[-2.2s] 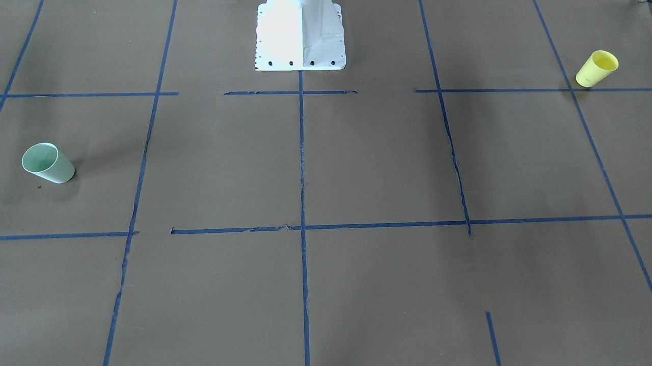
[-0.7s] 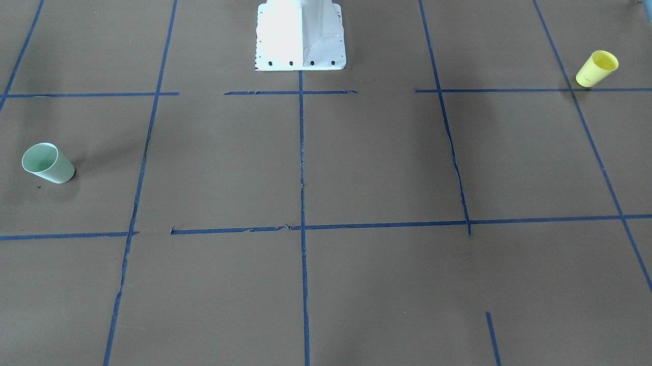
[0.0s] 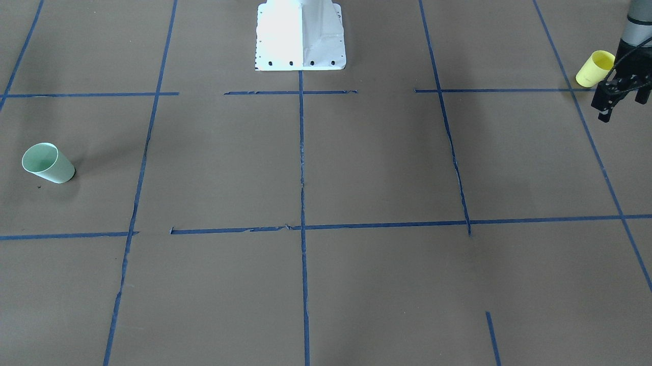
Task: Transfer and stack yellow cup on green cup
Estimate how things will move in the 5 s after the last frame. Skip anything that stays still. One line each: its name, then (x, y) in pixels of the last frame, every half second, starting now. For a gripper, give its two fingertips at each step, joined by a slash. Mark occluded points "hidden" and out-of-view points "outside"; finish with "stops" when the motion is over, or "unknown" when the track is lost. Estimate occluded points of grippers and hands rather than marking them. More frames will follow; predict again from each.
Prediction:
yellow cup: (597, 68) (597, 68) (597, 68) (597, 68) (597, 68) (597, 68) (597, 68) (600, 67) (609, 63) hidden hidden
robot's left gripper: (639, 104)/(605, 121) (610, 95)/(594, 120) (602, 75)/(604, 100) (584, 56)/(594, 78) (581, 49)/(590, 71) (581, 55)/(590, 76) (586, 59)/(594, 81) (592, 62)/(599, 84) (602, 65)/(607, 82) (630, 67)/(634, 84) outside

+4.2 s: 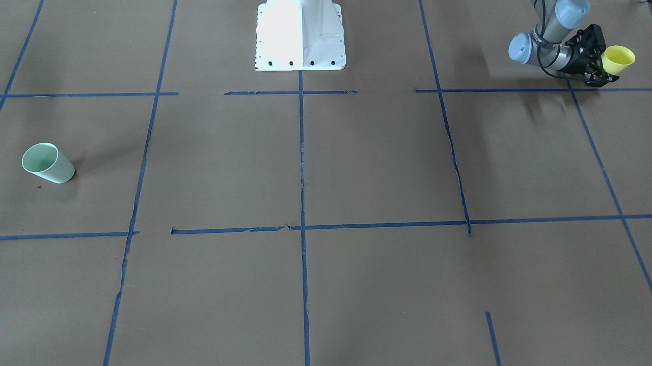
yellow cup: (613, 62) hidden hidden hidden hidden (628, 227) (556, 237) (449, 246) (377, 237) (316, 226) (308, 222)
robot's left gripper: (610, 63)/(615, 79) (649, 74)/outside outside outside outside outside/(639, 234) (573, 274)/(527, 269) (464, 273)/(422, 274) (367, 260)/(329, 264) (332, 248)/(296, 251) (326, 243)/(292, 246)
robot's right gripper: outside outside outside outside outside outside outside outside (44, 155)/outside (110, 153)/(58, 162) (198, 179)/(141, 183)

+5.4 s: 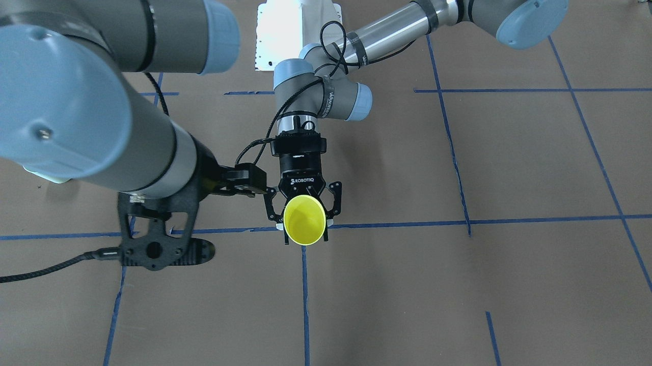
yellow cup: (305, 219) (304, 218) (304, 218) (304, 218) (304, 218) (304, 218) (304, 218) (304, 220) (293, 225) (273, 232) (254, 239)
robot's left gripper: (325, 242)/(291, 245) (324, 241)/(289, 244) (323, 240)/(289, 243) (323, 240)/(289, 243) (323, 240)/(289, 243) (323, 240)/(289, 243) (323, 240)/(289, 243) (324, 240)/(290, 243) (332, 236)/(285, 240) (334, 236)/(288, 240) (349, 237)/(301, 240)
robot's right gripper: (264, 189)/(205, 190) (288, 202)/(233, 205) (296, 220)/(244, 223) (304, 222)/(259, 225) (303, 221)/(270, 223) (299, 223)/(270, 225) (293, 224)/(272, 226) (284, 225)/(282, 225) (281, 226)/(280, 226) (277, 226)/(275, 227) (233, 239)/(231, 239)

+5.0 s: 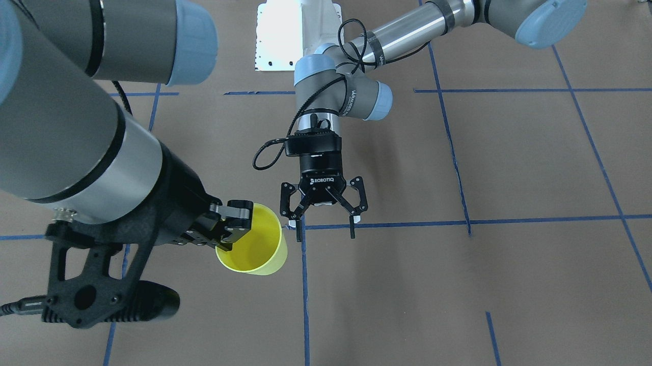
yellow cup: (253, 240) (183, 210) (114, 179) (59, 147) (34, 132) (25, 130) (23, 137) (24, 144) (32, 149) (38, 154) (41, 157)
robot's left gripper: (352, 238)/(303, 242) (414, 282)/(362, 282) (485, 283)/(431, 281) (540, 247)/(488, 240) (583, 204)/(538, 194) (602, 180)/(560, 172) stops
robot's right gripper: (229, 240)/(227, 240) (168, 232)/(167, 232) (96, 189)/(95, 189) (32, 148)/(30, 149) (6, 134)/(4, 134) outside outside (3, 148)/(1, 148) (10, 154)/(9, 154) (18, 153)/(11, 155) (18, 145)/outside

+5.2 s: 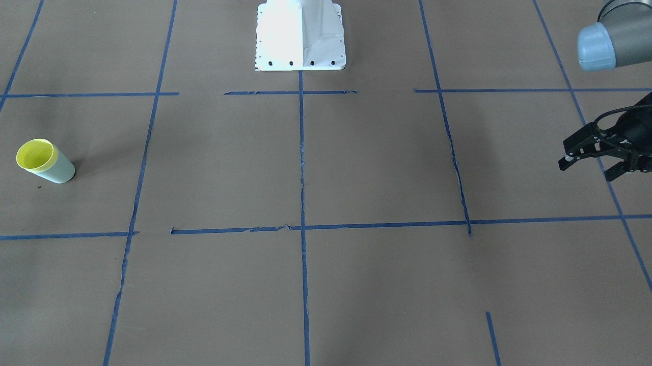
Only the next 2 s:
robot's left gripper: (605, 177)/(562, 167) outside/(631, 166) outside outside outside

